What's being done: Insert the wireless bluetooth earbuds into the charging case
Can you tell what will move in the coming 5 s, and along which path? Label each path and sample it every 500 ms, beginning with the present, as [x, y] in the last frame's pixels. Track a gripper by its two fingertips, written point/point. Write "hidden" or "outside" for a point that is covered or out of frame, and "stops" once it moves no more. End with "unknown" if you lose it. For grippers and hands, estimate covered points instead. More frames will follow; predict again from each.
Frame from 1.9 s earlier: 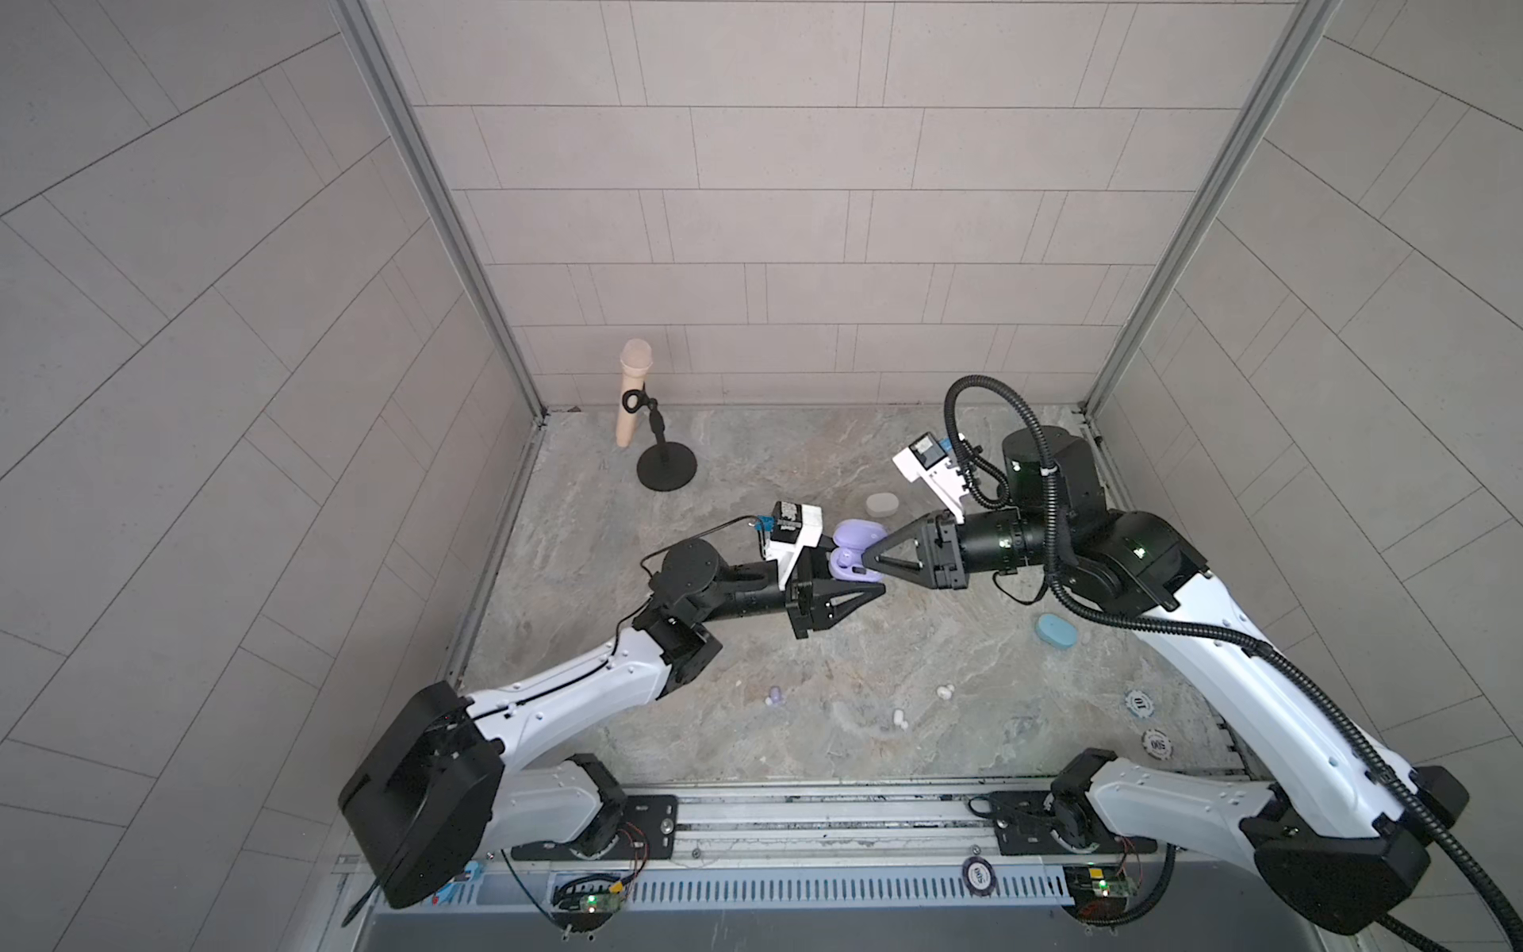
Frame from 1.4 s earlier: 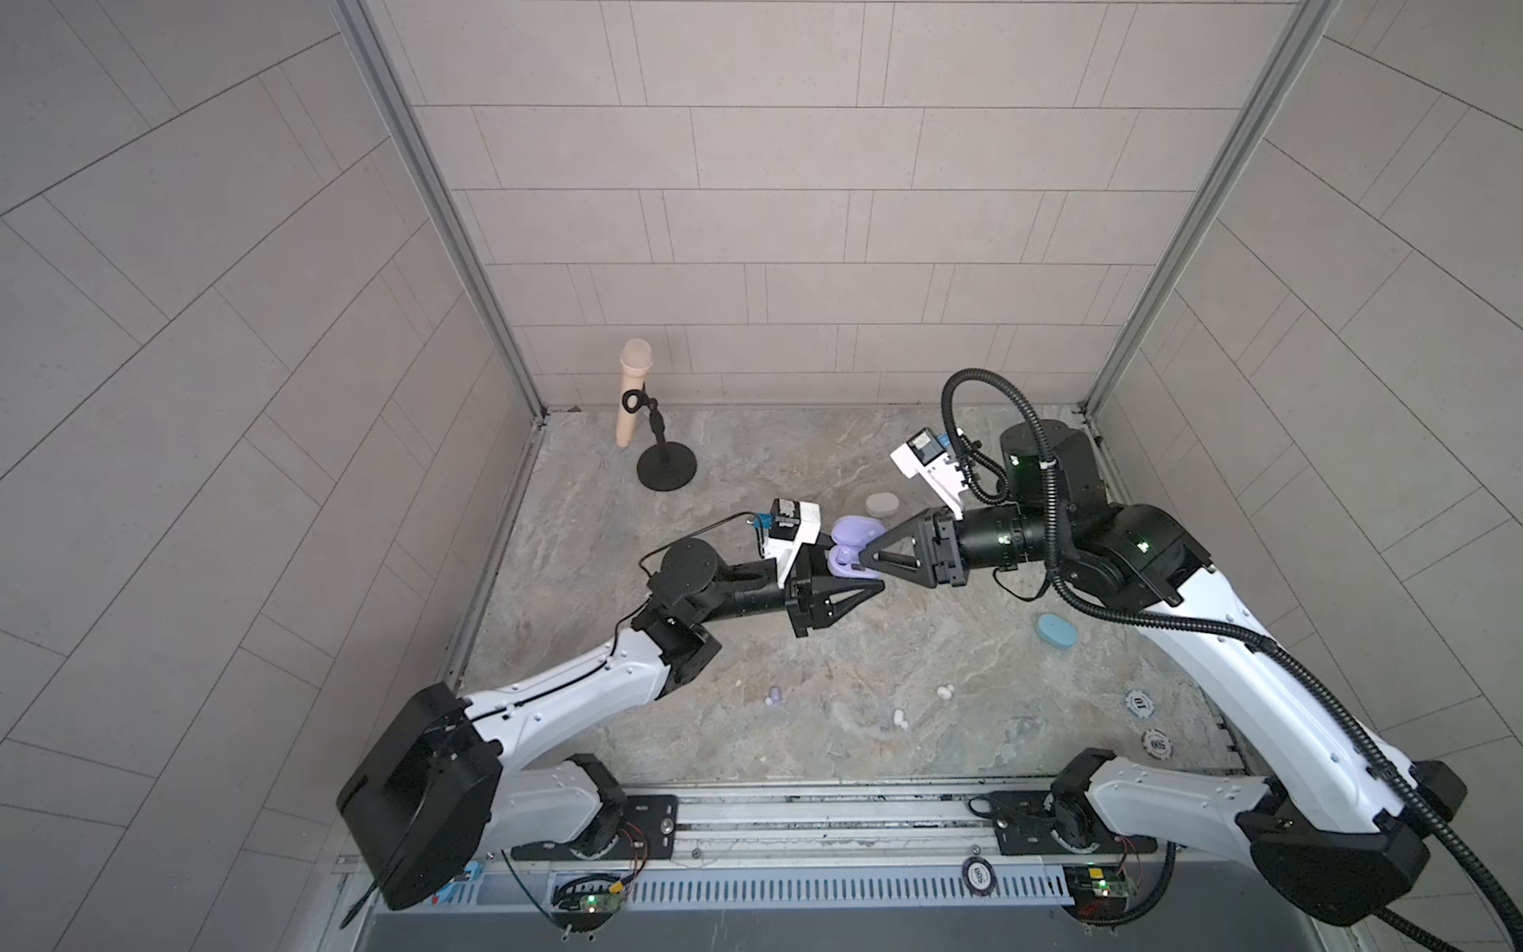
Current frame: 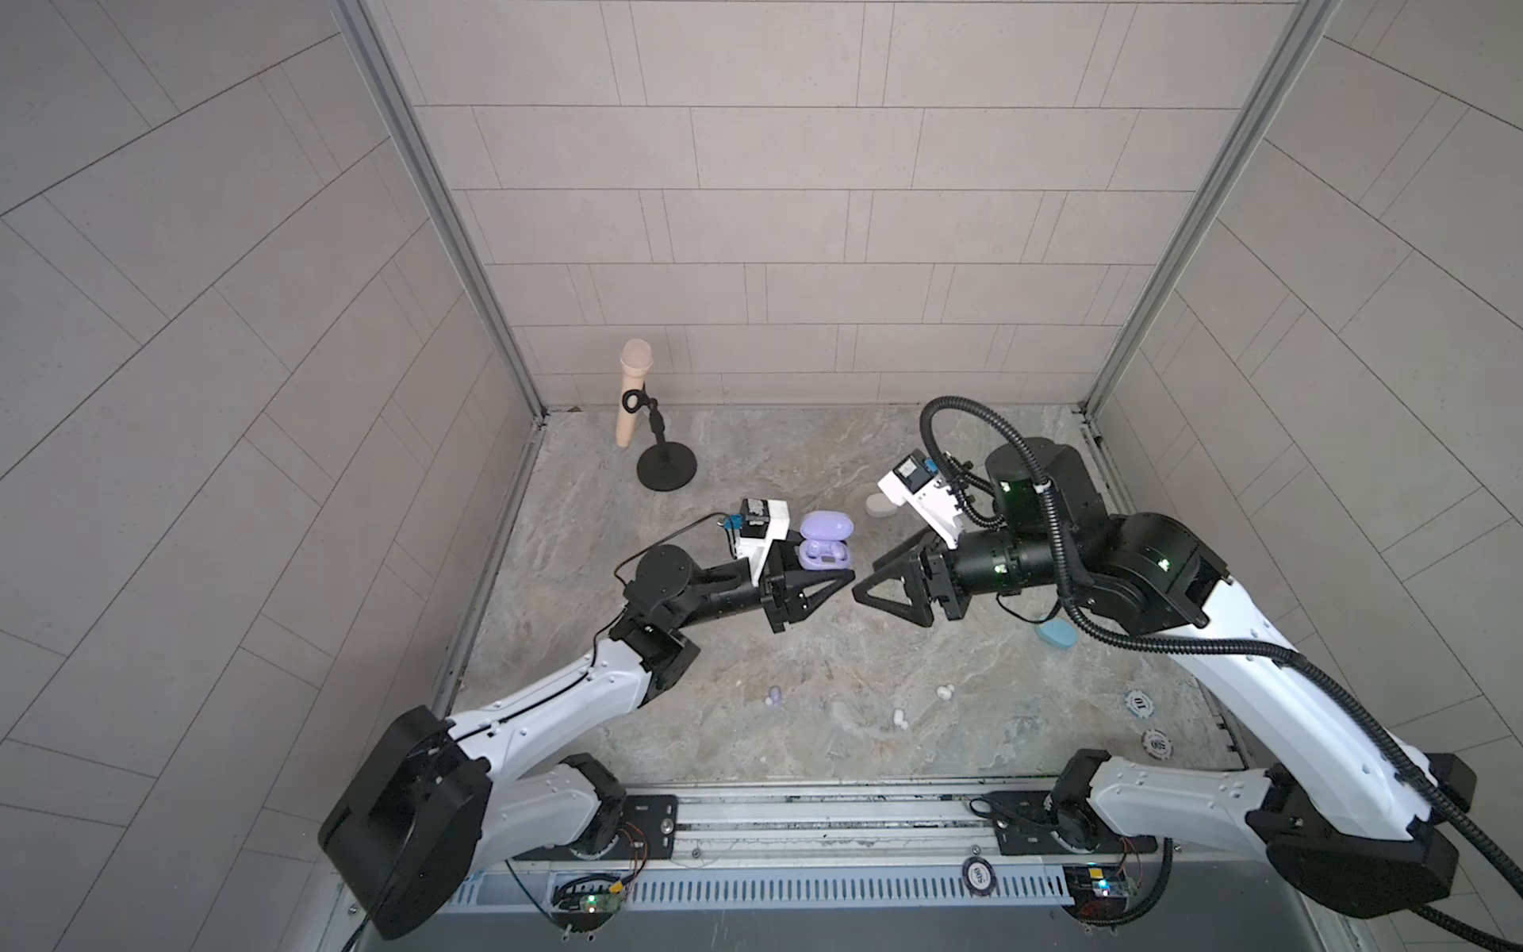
purple charging case: [826, 543] [752, 486] [721, 459] [712, 455] [710, 456] [709, 458] stops
left gripper: [854, 576]/[830, 547] [785, 509]/[757, 493] [757, 481]/[728, 469] [747, 474]/[719, 464] [746, 475]/[717, 466] [745, 477]/[716, 468] stops
right gripper: [852, 588]/[854, 597] [816, 683]/[833, 697] [773, 714]/[788, 728] [759, 716]/[771, 724] [780, 713]/[793, 722] [789, 709]/[802, 717] [771, 705]/[786, 710] [759, 704]/[776, 706] stops

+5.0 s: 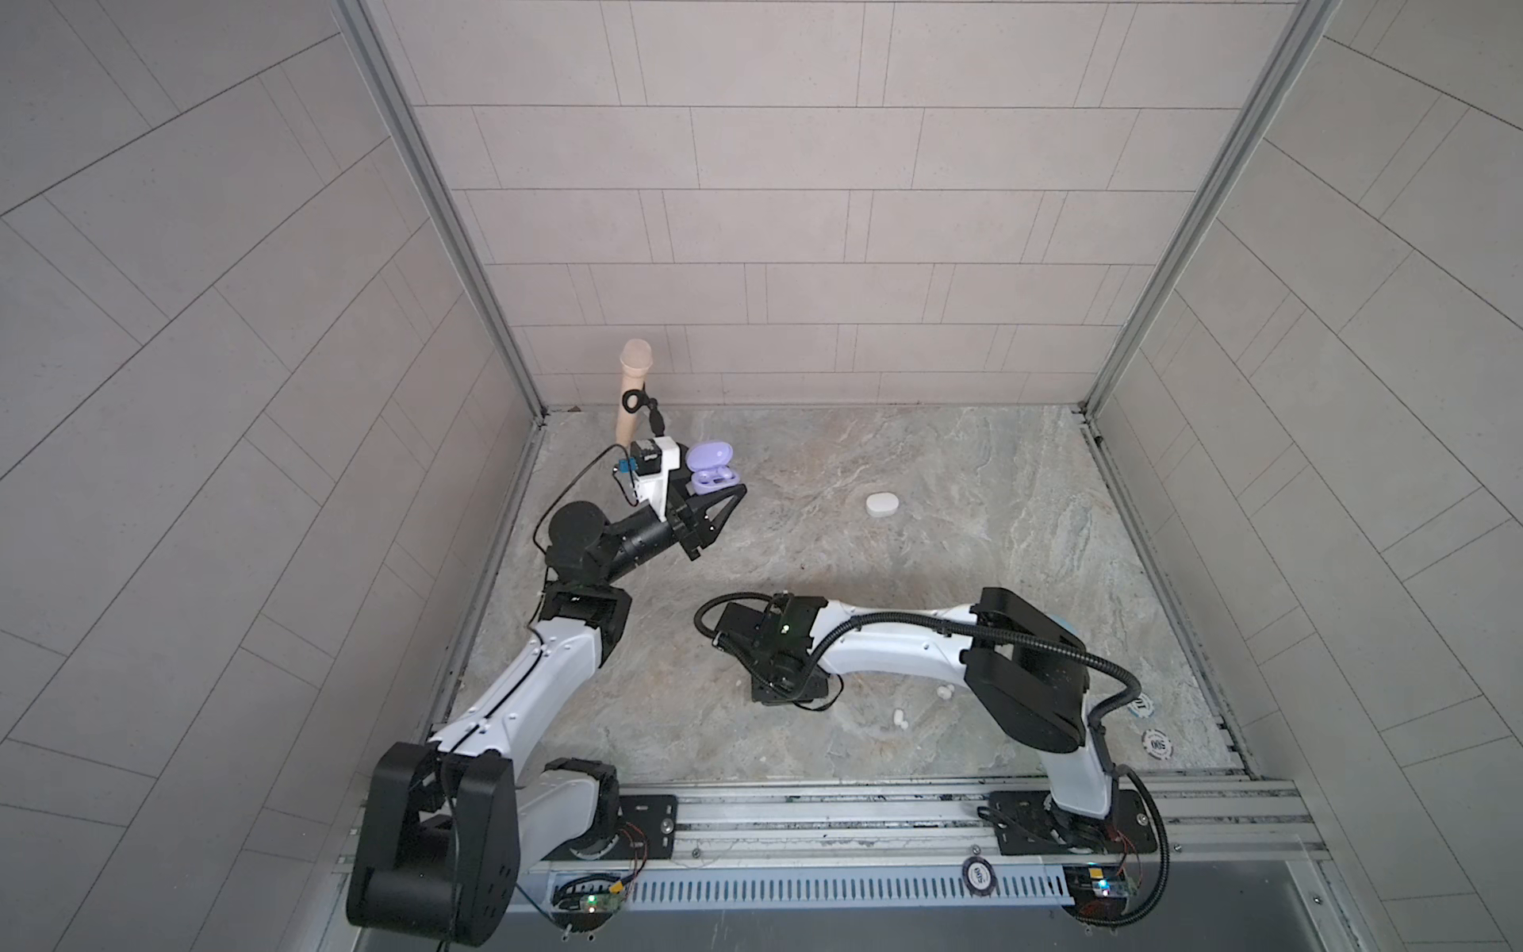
right gripper: [757, 700]/[776, 702] [759, 700]/[776, 702] [785, 690]/[802, 693] [801, 701]/[815, 704] [816, 712]/[828, 716] [815, 715]/[826, 720] [813, 716]/[825, 721] [809, 722]/[821, 727] [785, 721]/[797, 726] [798, 719]/[810, 724] [786, 719]/[798, 724]

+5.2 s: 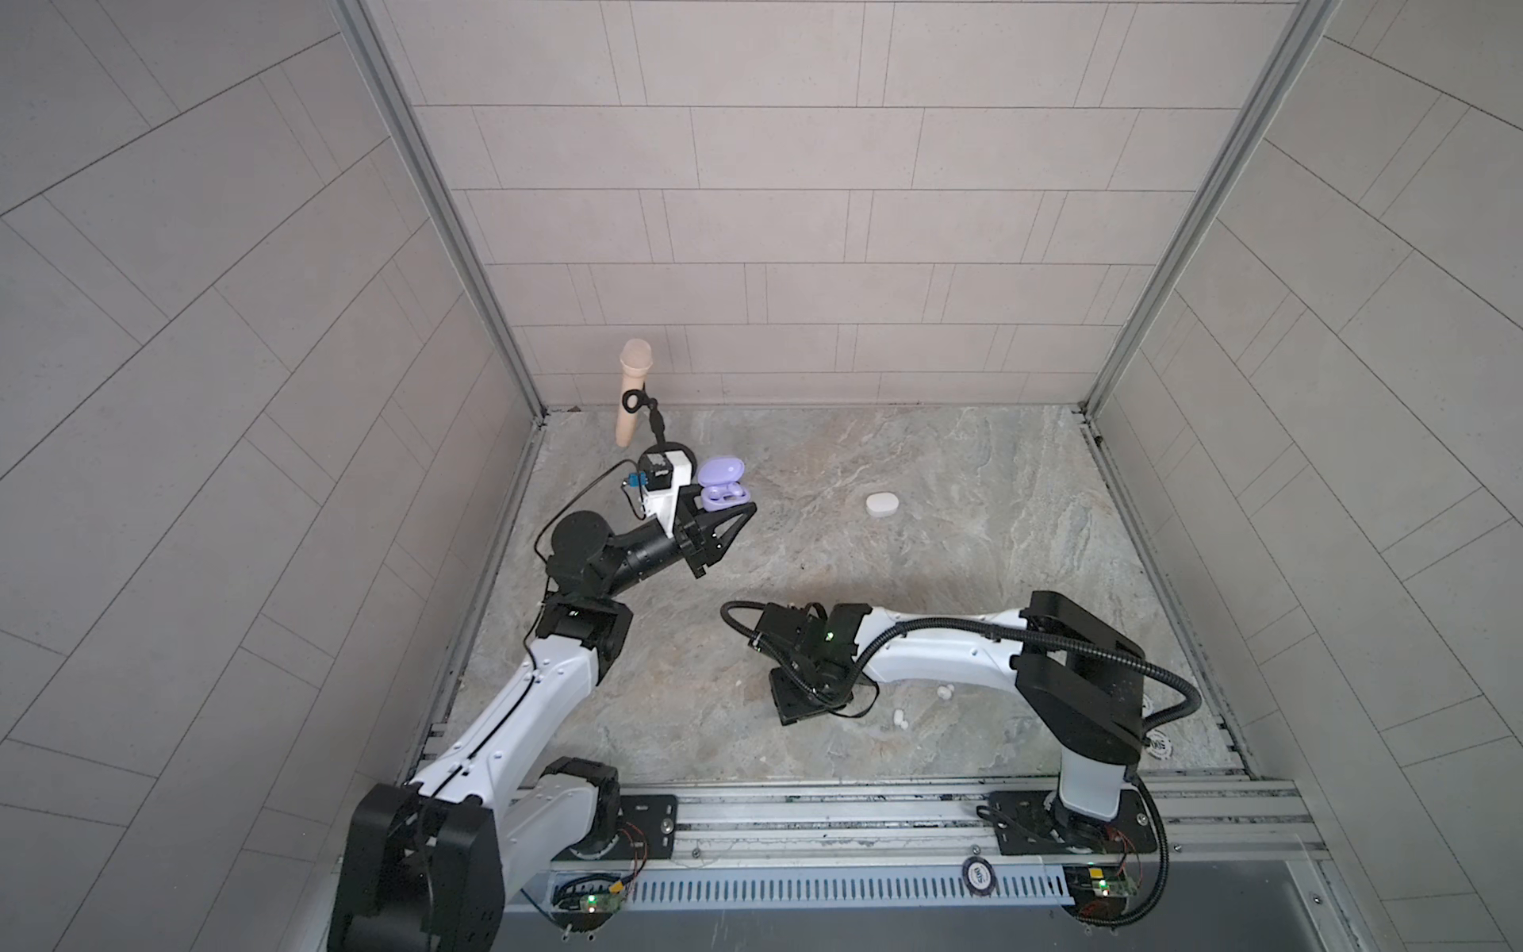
right gripper: [781, 719]/[792, 724] [765, 713]/[777, 715] [761, 711]/[773, 713] [757, 709]/[769, 712] [770, 708]/[782, 710] [783, 707]/[795, 709] [778, 716]/[788, 719] [782, 702]/[792, 705] [785, 686]/[794, 689] [782, 672]/[792, 674] [764, 674]/[776, 676]

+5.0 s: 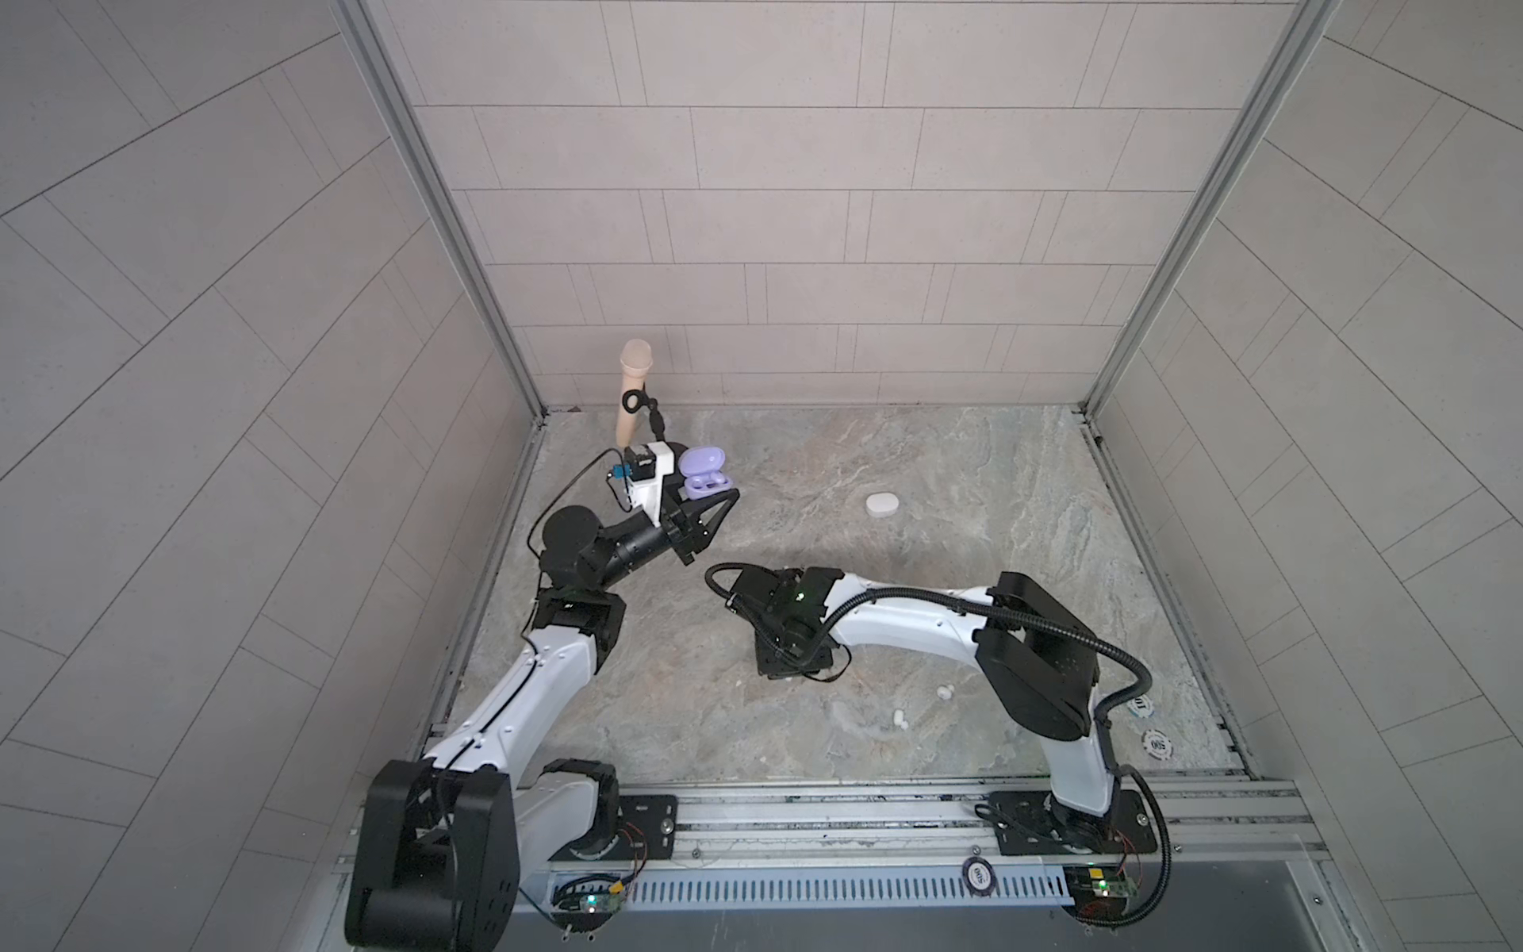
purple charging case: [702, 474] [702, 474] [709, 476] [739, 494] [786, 522] [824, 541] [842, 545] stops
left gripper: [738, 493]/[709, 481] [738, 493]/[709, 481] [742, 495]/[714, 483] [772, 515]/[744, 501] [818, 547]/[792, 528] [853, 571]/[830, 546] [869, 575]/[845, 549] stops
right gripper: [764, 674]/[776, 676] [759, 676]/[771, 681] [759, 681]/[771, 683] [805, 641]/[813, 647] [840, 581]/[844, 587] [852, 542]/[855, 547] [835, 540]/[837, 547] [826, 543]/[828, 550] [826, 545]/[828, 552] [828, 543]/[830, 550] [838, 540]/[840, 547]

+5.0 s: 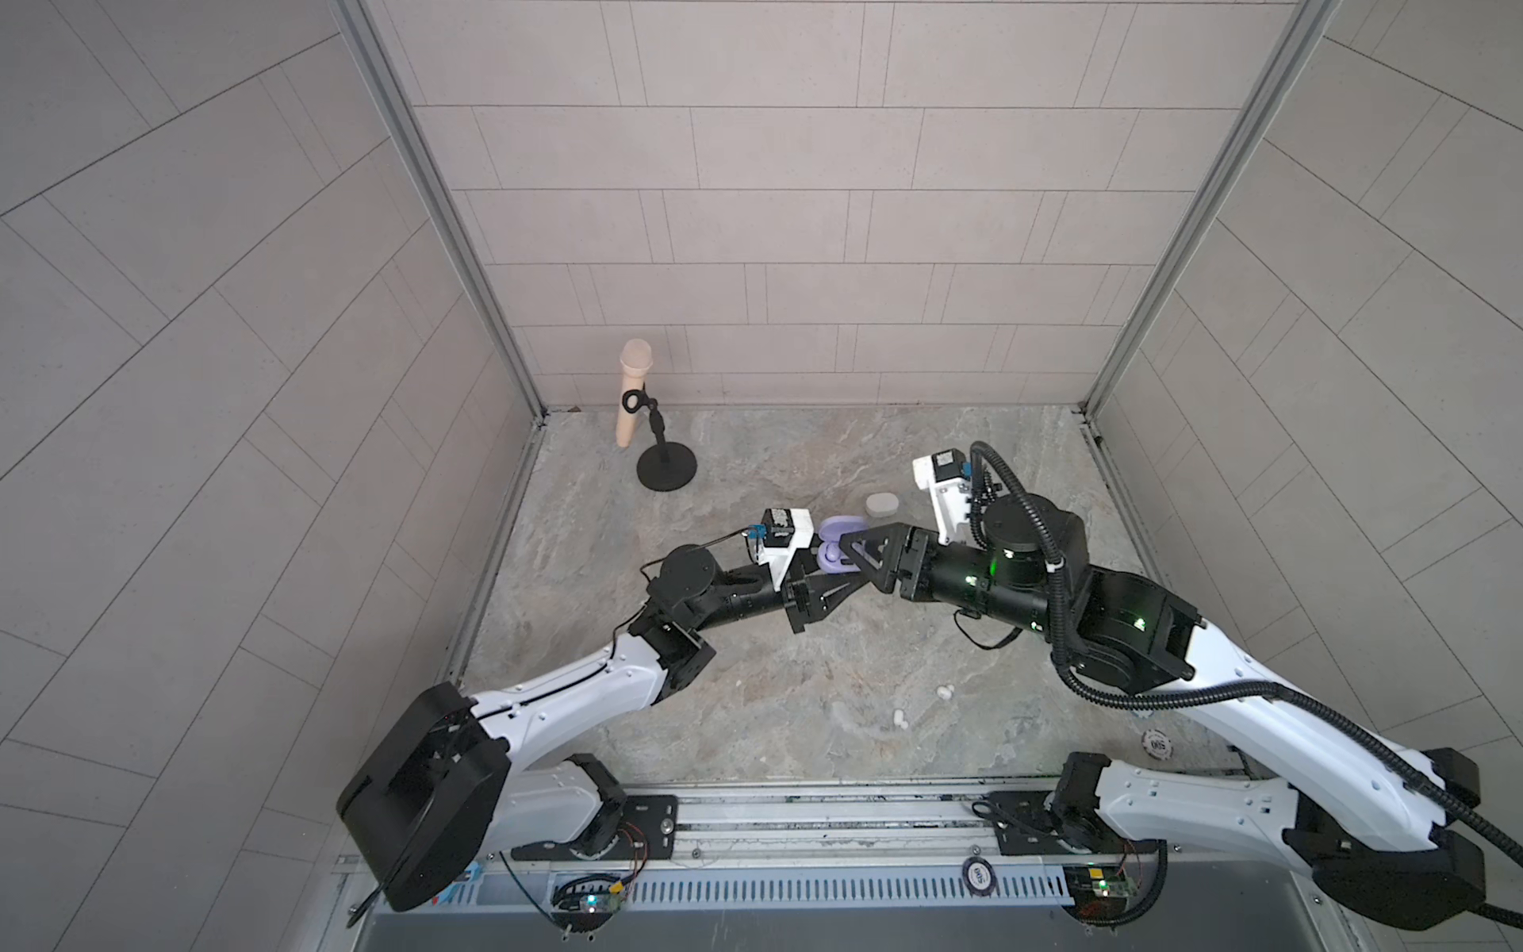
purple charging case: [842, 547] [842, 550] [838, 564] [833, 569] hidden hidden hidden hidden [1007, 598] stops
left gripper: [871, 576]/[847, 550] [871, 578]/[845, 555] [869, 583]/[842, 557] [866, 588]/[840, 559] [864, 590]/[838, 559] [860, 600]/[827, 546] [832, 593]/[791, 540] [803, 581]/[758, 539] stops
right gripper: [838, 540]/[840, 547] [850, 497]/[852, 505] [845, 557]/[847, 564] [814, 557]/[830, 578] [811, 564]/[830, 585] [851, 557]/[868, 580] [932, 566]/[946, 584] [980, 579]/[998, 595] [968, 573]/[999, 592] [907, 521]/[925, 543] [869, 495]/[887, 514]

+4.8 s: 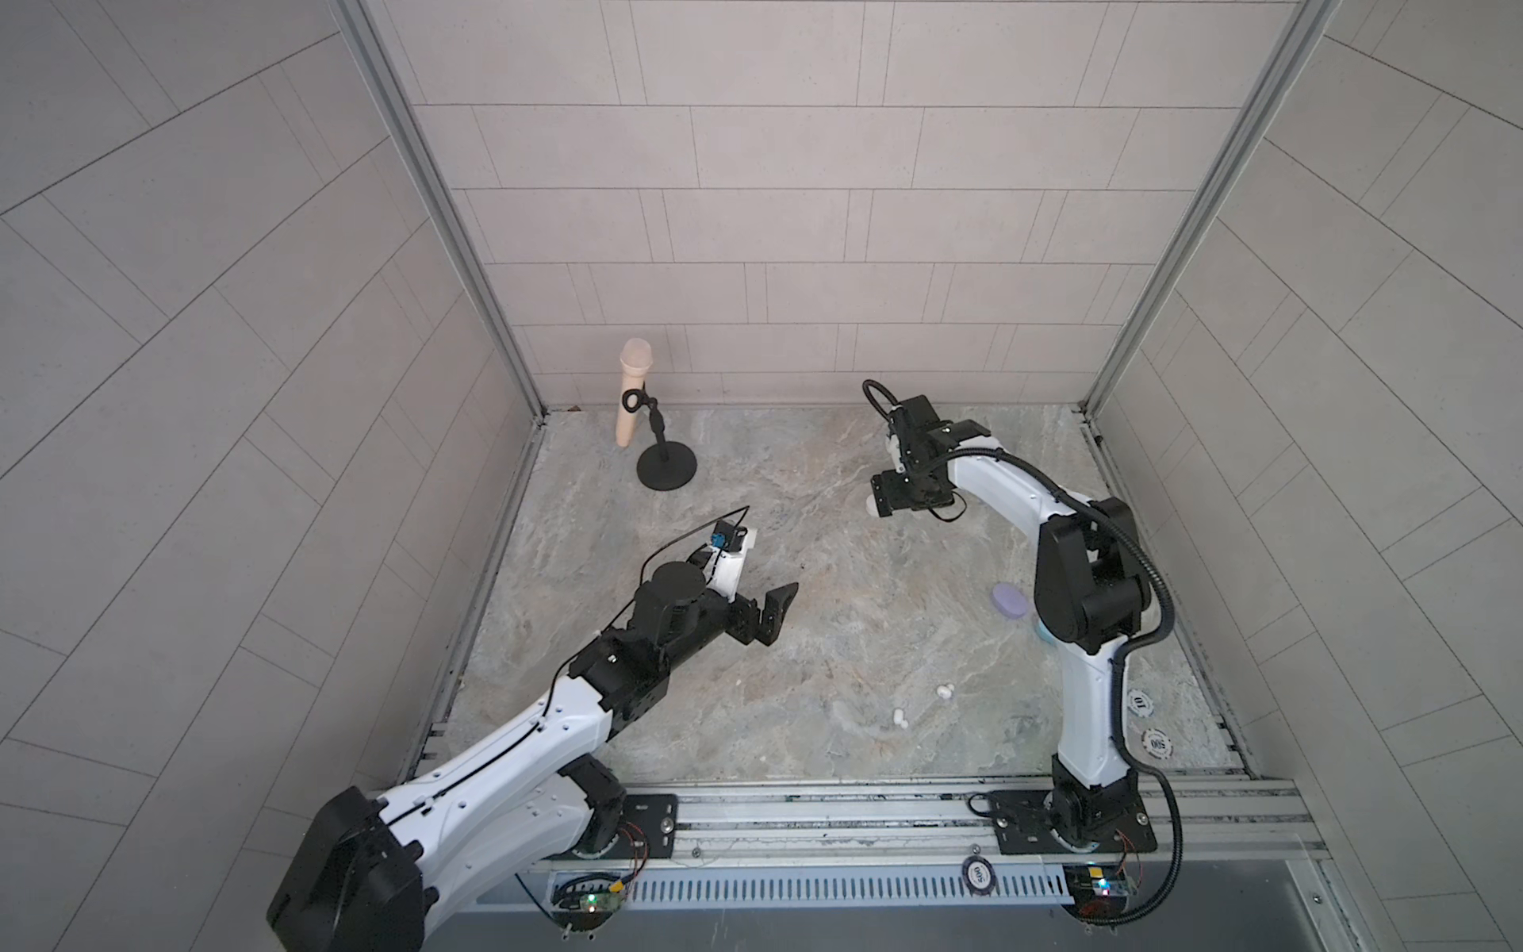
left gripper: [800, 583]/[752, 543] [796, 581]/[749, 544] [795, 581]/[747, 545] [796, 585]/[751, 548] [825, 609]/[784, 563] [866, 645]/[830, 587] [883, 662]/[853, 604] [889, 650]/[863, 604] [890, 639]/[870, 610] stops
right gripper: [873, 493]/[885, 516] [863, 498]/[890, 510] [863, 503]/[894, 506] [872, 512]/[901, 510] [875, 545]/[899, 552] [868, 590]/[888, 610] [851, 610]/[873, 634] stops

